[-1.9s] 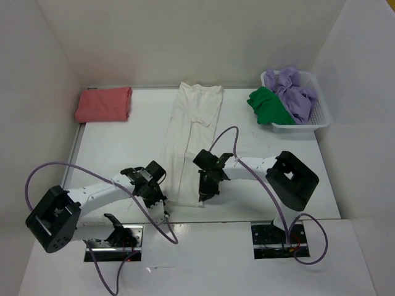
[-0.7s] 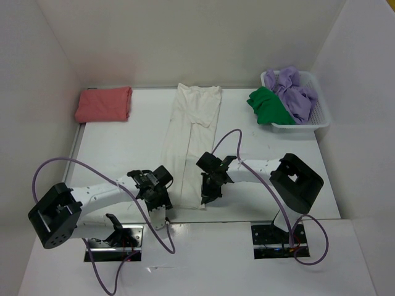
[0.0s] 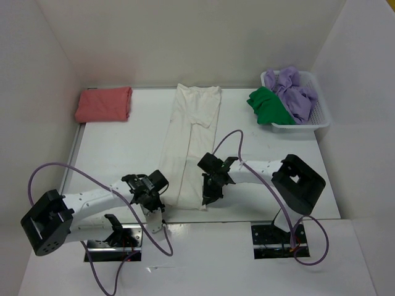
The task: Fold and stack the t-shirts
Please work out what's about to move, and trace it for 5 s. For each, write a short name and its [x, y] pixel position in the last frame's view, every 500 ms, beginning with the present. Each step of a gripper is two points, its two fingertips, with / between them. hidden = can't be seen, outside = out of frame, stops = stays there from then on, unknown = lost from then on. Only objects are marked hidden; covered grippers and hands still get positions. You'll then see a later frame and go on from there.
white t-shirt: [189, 147] [189, 147] [190, 147] [191, 145] [191, 130] [192, 126] stops
robot's left gripper: [156, 199]/[152, 201] [159, 197]/[146, 203] [160, 198]/[160, 198] [162, 183]/[162, 183] [165, 140]/[165, 140] [174, 124]/[174, 124] [175, 125]/[175, 125] [168, 108]/[169, 116] [160, 118]/[158, 133] [165, 146]/[160, 158] [163, 153]/[163, 153]
robot's right gripper: [204, 204]/[204, 204] [202, 205]/[207, 206] [205, 208]/[208, 208] [207, 205]/[207, 205] [210, 153]/[210, 153] [213, 137]/[213, 137] [212, 132]/[217, 133] [213, 132]/[213, 132] [201, 140]/[207, 141] [206, 160]/[216, 163] [204, 163]/[209, 165]

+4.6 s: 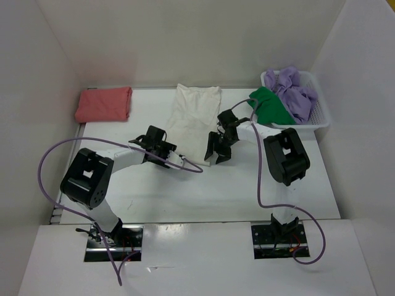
white t-shirt: [192, 125] [192, 126] [193, 134] [191, 150] [187, 162] [185, 161] [187, 158] [188, 152] [186, 146] [184, 141] [183, 139]
robot's left gripper: [164, 147]/[161, 157] [164, 153]/[164, 153] [168, 160]/[168, 160] [161, 188]/[161, 188] [159, 191]/[159, 191] [161, 154]/[161, 154] [168, 133]/[168, 133] [175, 123]/[175, 123] [172, 125]/[172, 125] [168, 116]/[170, 118] [155, 113]/[161, 117]
robot's right gripper: [205, 159]/[215, 163] [205, 164]/[207, 165] [208, 170]/[208, 170] [210, 193]/[210, 193] [209, 204]/[209, 204] [209, 178]/[209, 178] [212, 158]/[212, 158] [215, 146]/[215, 146] [219, 123]/[223, 125] [204, 135]/[204, 135] [209, 121]/[209, 121]

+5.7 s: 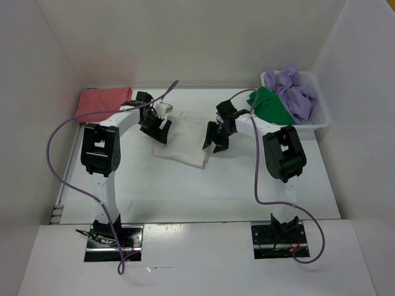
white t-shirt: [183, 139] [184, 147] [185, 151] [187, 155] [188, 157] [188, 157] [188, 157] [187, 146] [188, 141] [189, 139] [189, 136]
robot's left gripper: [155, 136]/[166, 143] [164, 153]/[165, 154] [155, 164]/[162, 172] [160, 127]/[168, 137] [165, 133]/[171, 140] [170, 136]/[171, 137] [173, 137]/[173, 137] [174, 117]/[174, 117] [175, 114]/[175, 114] [160, 105]/[173, 112] [165, 127]/[176, 133]
robot's right gripper: [204, 148]/[213, 152] [205, 163]/[205, 163] [213, 179]/[217, 180] [210, 144]/[217, 145] [210, 147]/[217, 148] [210, 145]/[215, 145] [212, 144]/[212, 144] [208, 127]/[208, 127] [217, 128]/[218, 128] [217, 121]/[223, 122] [221, 119]/[228, 121]

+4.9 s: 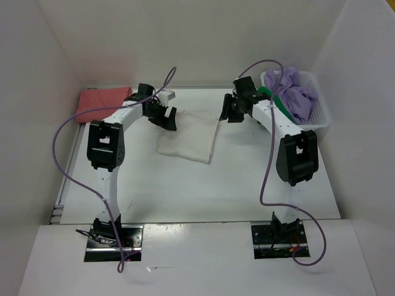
white t-shirt: [189, 136] [191, 137] [187, 136] [156, 117] [129, 102] [120, 99] [114, 100] [110, 102] stops
robot's left gripper: [165, 124]/[176, 130] [176, 134]/[180, 136] [177, 135]/[177, 135] [141, 107]/[141, 107] [118, 88]/[118, 88] [102, 91]/[102, 91] [96, 91]/[97, 91] [65, 101]/[78, 104] [110, 71]/[122, 78] [191, 124]/[195, 133] [182, 142]/[190, 153]
robot's right gripper: [220, 119]/[228, 121] [222, 116]/[230, 118] [228, 110]/[237, 112] [230, 110]/[238, 112] [231, 111]/[239, 113] [231, 112]/[240, 114] [229, 114]/[239, 116] [227, 111]/[238, 113] [232, 112]/[248, 114] [275, 92]/[295, 99] [269, 105]/[273, 107]

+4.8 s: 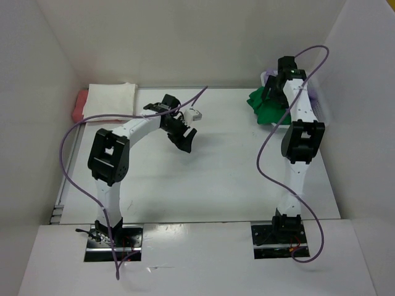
green t-shirt: [270, 108] [270, 106] [277, 92] [248, 86] [212, 130] [205, 146] [205, 146] [204, 141] [202, 129] [202, 122] [195, 167]
robot's left gripper: [184, 143]/[191, 152] [183, 144]/[190, 156] [181, 146]/[189, 158] [178, 143]/[186, 156] [131, 112]/[146, 123] [145, 128]/[158, 139] [152, 132]/[164, 143] [149, 132]/[162, 143] [146, 130]/[159, 141] [141, 125]/[155, 137] [137, 124]/[152, 136]
robot's right gripper: [265, 102]/[281, 108] [272, 104]/[272, 104] [281, 83]/[281, 83] [259, 69]/[259, 69] [219, 114]/[237, 114] [209, 138]/[222, 138] [211, 151]/[211, 151] [200, 92]/[200, 92] [213, 100]/[213, 100] [215, 62]/[215, 62] [192, 107]/[209, 104]

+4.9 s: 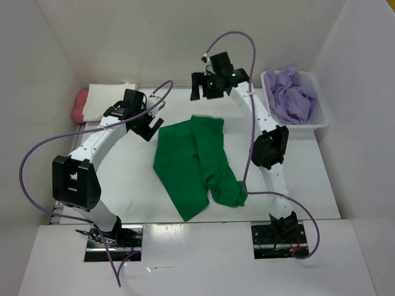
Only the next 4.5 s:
green t-shirt: [196, 167] [194, 166] [194, 165] [196, 170] [204, 178] [204, 178] [204, 178] [204, 178] [194, 142] [183, 97]
robot's left gripper: [137, 124]/[152, 136] [141, 131]/[155, 143] [142, 138]/[155, 148] [155, 150]/[155, 150] [163, 161]/[166, 173] [181, 144]/[185, 157] [184, 153]/[188, 163] [187, 165]/[187, 165] [162, 115]/[162, 115] [98, 56]/[98, 56]
robot's right gripper: [190, 98]/[206, 97] [204, 126]/[220, 124] [208, 145]/[222, 145] [218, 158]/[218, 158] [221, 141]/[231, 143] [224, 131]/[234, 133] [227, 133]/[229, 133] [227, 134]/[227, 134] [234, 110]/[234, 110] [270, 47]/[270, 47]

